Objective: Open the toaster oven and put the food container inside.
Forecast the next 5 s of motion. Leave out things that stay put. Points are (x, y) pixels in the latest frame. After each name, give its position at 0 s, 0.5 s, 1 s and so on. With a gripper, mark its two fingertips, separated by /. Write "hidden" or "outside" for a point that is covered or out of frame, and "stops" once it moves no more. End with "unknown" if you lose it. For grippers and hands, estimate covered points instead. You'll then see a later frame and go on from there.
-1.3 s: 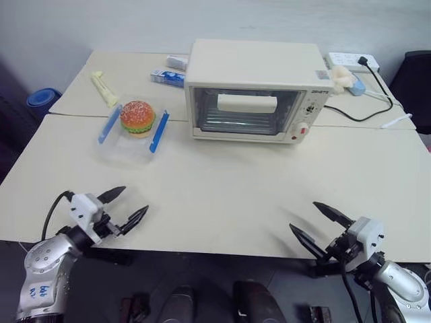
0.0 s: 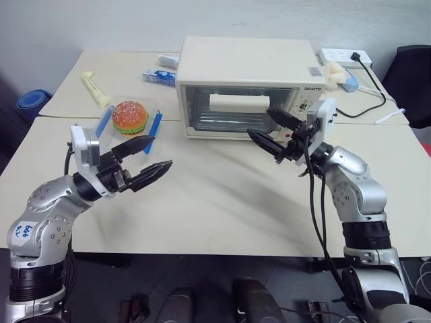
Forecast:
glass toaster oven door with white handle: (238, 112) (238, 112) (237, 134) (239, 144) (241, 150) (243, 156) (246, 163) (241, 162) stops
clear food container with blue clips: (127, 131) (127, 131) (127, 131) (128, 131) (133, 129) (138, 128) (143, 127) (137, 128) (142, 133) (123, 140) (188, 144)
toy hamburger: (131, 119) (131, 119) (130, 119) (131, 119) (136, 118) (141, 117) (147, 116) (140, 118) (151, 122) (111, 139) (167, 142)
left gripper: (155, 137)/(172, 161) (157, 134)/(174, 158) (155, 115)/(168, 132) (186, 121)/(191, 127) (160, 138)/(164, 141) (119, 156)/(122, 158) (77, 174)/(80, 175) (108, 148)/(110, 151) (115, 139)/(117, 142) (86, 138)/(89, 145) (151, 132)/(151, 142)
right gripper: (267, 110)/(247, 130) (268, 108)/(246, 127) (261, 141)/(244, 166) (264, 156)/(246, 183) (269, 157)/(252, 187) (273, 156)/(258, 189) (277, 155)/(265, 192) (279, 163)/(266, 198) (280, 165)/(265, 198) (283, 169)/(268, 202) (303, 180)/(283, 211)

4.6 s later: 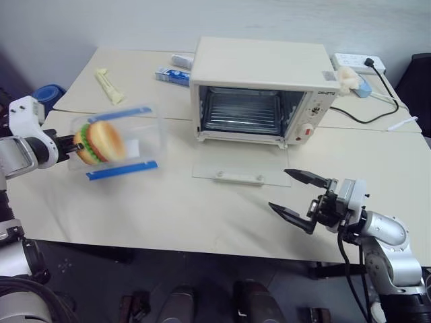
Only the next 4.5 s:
glass toaster oven door with white handle: (242, 162) (239, 162) (238, 162) (237, 162) (240, 162) (239, 162) (238, 162) (237, 161) (236, 153) (239, 112)
clear food container with blue clips: (118, 141) (205, 145) (219, 145) (233, 146) (243, 140) (244, 128) (241, 119) (239, 114) (234, 113) (235, 112)
toy hamburger: (99, 143) (184, 141) (201, 139) (218, 137) (233, 134) (235, 124) (226, 113) (222, 107) (216, 106) (218, 106)
left gripper: (80, 138)/(83, 146) (168, 131)/(168, 141) (166, 139)/(167, 145) (164, 147)/(167, 150) (204, 155)/(206, 158) (202, 149)/(206, 154) (184, 150)/(191, 159) (162, 158)/(166, 186) (163, 146)/(171, 174) (158, 143)/(167, 166)
right gripper: (284, 170)/(269, 203) (307, 183)/(286, 213) (298, 185)/(279, 211) (288, 187)/(273, 210) (267, 174)/(263, 181) (272, 162)/(270, 164) (287, 155)/(285, 157) (296, 182)/(296, 185) (274, 166)/(273, 168) (279, 110)/(277, 112)

